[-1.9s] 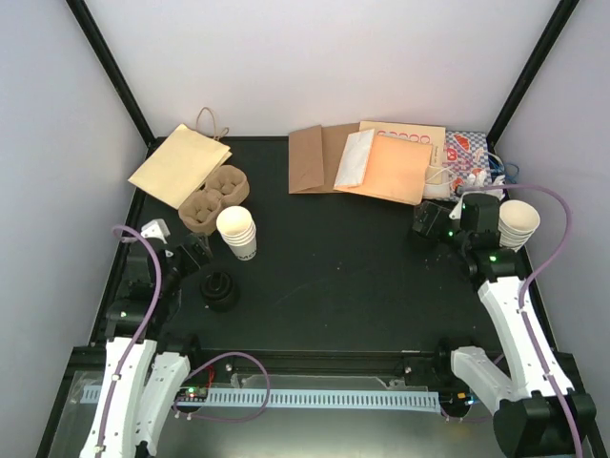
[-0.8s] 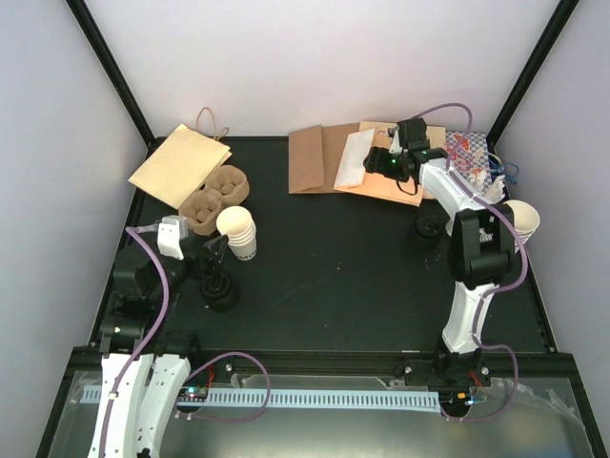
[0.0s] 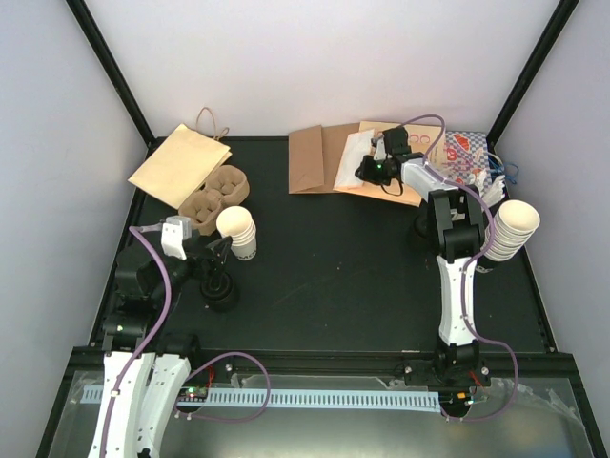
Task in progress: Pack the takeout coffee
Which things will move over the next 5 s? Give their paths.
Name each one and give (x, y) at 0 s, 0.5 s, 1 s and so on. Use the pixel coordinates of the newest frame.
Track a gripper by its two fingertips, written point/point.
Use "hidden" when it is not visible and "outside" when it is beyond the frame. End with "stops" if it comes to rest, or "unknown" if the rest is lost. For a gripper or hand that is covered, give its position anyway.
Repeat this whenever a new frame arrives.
orange paper bag: (382, 168) (373, 156) (373, 176) (373, 180) (374, 181) (370, 188) (356, 204) (346, 236) (347, 248) (346, 254) (346, 260)
robot's left gripper: (199, 231)/(231, 238) (202, 231)/(233, 238) (213, 207)/(225, 208) (195, 194)/(197, 209) (210, 210)/(218, 216) (217, 224)/(234, 232) (224, 228)/(243, 230) (224, 241)/(243, 235) (225, 240)/(244, 236) (257, 264)/(285, 263) (297, 263)/(334, 263)
robot's right gripper: (357, 174)/(360, 175) (354, 163)/(354, 163) (353, 195)/(353, 195) (356, 197)/(356, 197) (357, 197)/(357, 197) (356, 204)/(356, 204) (342, 222)/(343, 222) (332, 254)/(334, 254) (325, 254)/(335, 252) (362, 231)/(374, 230) (389, 231)/(403, 234)

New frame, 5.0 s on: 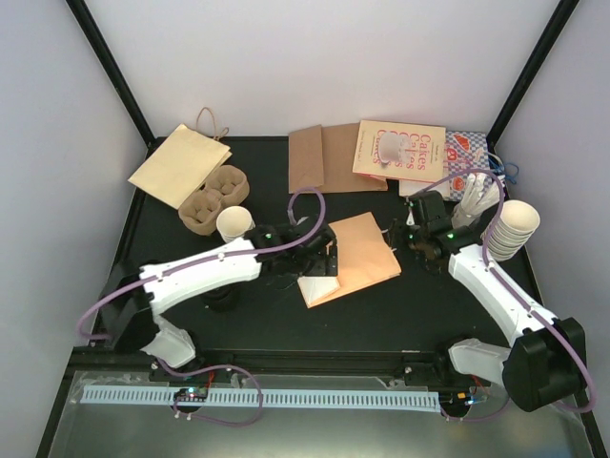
orange paper bag: (346, 260) (346, 260) (338, 259) (343, 252) (342, 243) (343, 238) (347, 235) (361, 232) (374, 228) (388, 236) (386, 239)
robot's left gripper: (298, 264)/(335, 263) (315, 266)/(341, 266) (316, 263)/(319, 263) (306, 252)/(306, 252) (292, 252)/(292, 252) (293, 245)/(293, 245) (293, 245)/(293, 245) (294, 247)/(295, 247) (290, 259)/(298, 258) (294, 258)/(310, 259) (294, 254)/(312, 256)
robot's right gripper: (389, 231)/(403, 234) (388, 237)/(402, 239) (391, 235)/(406, 238) (386, 238)/(401, 239) (387, 225)/(403, 225) (386, 236)/(399, 236) (388, 236)/(389, 236) (397, 235)/(398, 235) (411, 222)/(411, 222) (406, 229)/(407, 229) (390, 228)/(390, 228)

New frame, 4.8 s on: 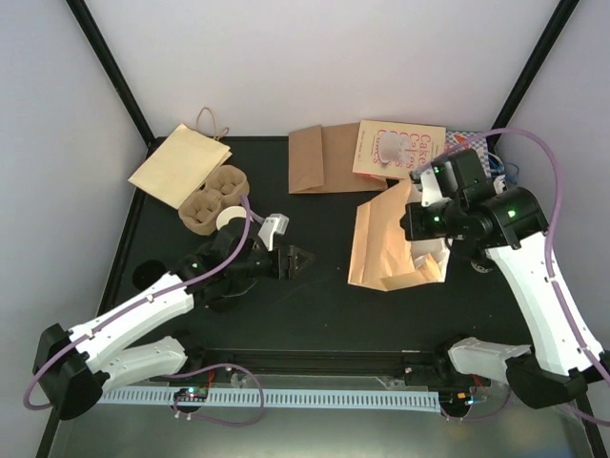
orange paper bag: (399, 236) (358, 245) (344, 250) (335, 253) (335, 253) (334, 253) (325, 252) (318, 251) (326, 255) (330, 257) (333, 256)
robot's left gripper: (296, 256)/(313, 259) (289, 255)/(307, 257) (284, 254)/(304, 257) (292, 252)/(312, 257) (303, 243)/(337, 248) (300, 246)/(337, 246) (290, 244)/(310, 243) (286, 241)/(294, 241) (293, 244)/(293, 244) stops
robot's right gripper: (403, 223)/(403, 223) (357, 235)/(366, 233) (328, 230)/(341, 225) (358, 221)/(374, 213) (350, 240)/(372, 227) (351, 240)/(372, 226) (361, 227)/(378, 218) (353, 229)/(372, 219) (333, 240)/(351, 227) (330, 250)/(356, 234) (342, 256)/(369, 239)

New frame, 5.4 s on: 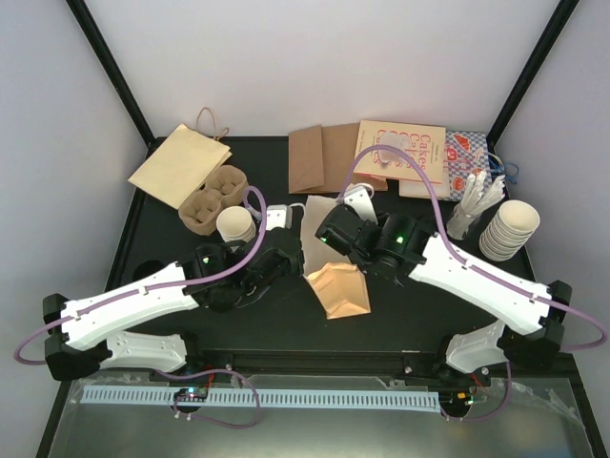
orange paper bag: (336, 256) (344, 254) (321, 255) (316, 255) (316, 253) (314, 245) (312, 237) (317, 227) (326, 218) stops
robot's left gripper: (299, 244)/(299, 244) (294, 244)/(294, 244) (278, 237)/(278, 237) (284, 232)/(287, 232) (281, 235)/(300, 237) (280, 235)/(280, 235) (279, 225)/(279, 225) (295, 202)/(295, 202) (305, 193)/(312, 194) (293, 186)/(329, 191) (241, 176)/(282, 178)
robot's right gripper: (360, 228)/(376, 221) (370, 219)/(379, 216) (389, 215)/(405, 213) (382, 218)/(382, 218) (381, 223)/(381, 223) (388, 224)/(389, 224) (388, 225)/(394, 224) (362, 208)/(395, 200) (389, 219)/(426, 211) (393, 221)/(430, 214) (391, 223)/(428, 216)

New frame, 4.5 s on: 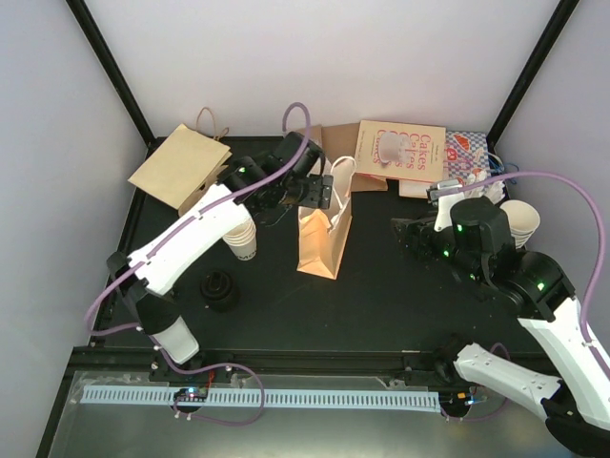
robot's left gripper: (293, 186)/(328, 191) (239, 176)/(281, 178) (154, 209)/(192, 194) (159, 219)/(184, 203) (177, 223)/(193, 209) (179, 226)/(193, 212) (184, 228)/(195, 217) (186, 225)/(190, 221) stops
robot's right gripper: (393, 221)/(430, 214) (391, 223)/(428, 216) (390, 224)/(427, 216) (387, 226)/(423, 218) (382, 230)/(418, 221) stops

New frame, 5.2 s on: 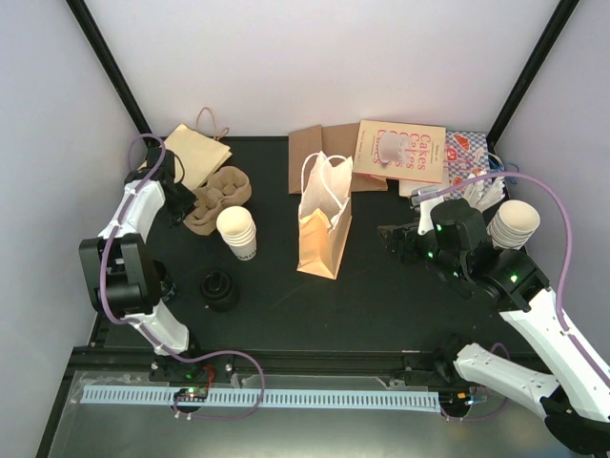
pulp cup carrier: (215, 199) (216, 201) (217, 203) (214, 203) (210, 203) (200, 197) (195, 178) (200, 165) (222, 165) (236, 171) (248, 184)
pulp cup carrier stack: (216, 201) (217, 204) (218, 206) (215, 207) (211, 209) (204, 210) stops
robot's left gripper: (184, 217)/(187, 214) (177, 212)/(180, 208) (187, 229)/(191, 224) (184, 222)/(185, 220) (181, 216)/(181, 216) (174, 208)/(174, 207) (165, 193)/(166, 193) (169, 188)/(169, 188) (187, 202)/(187, 201) (193, 199)/(192, 199) (195, 198)/(195, 198)
robot's right gripper: (379, 229)/(415, 221) (378, 230)/(414, 222) (378, 230)/(414, 222) (378, 230)/(414, 222) (377, 230)/(413, 222) (376, 231)/(411, 222) (376, 230)/(411, 221) (359, 203)/(391, 185) (330, 210)/(352, 194) (309, 159)/(327, 161) (299, 145)/(316, 148)

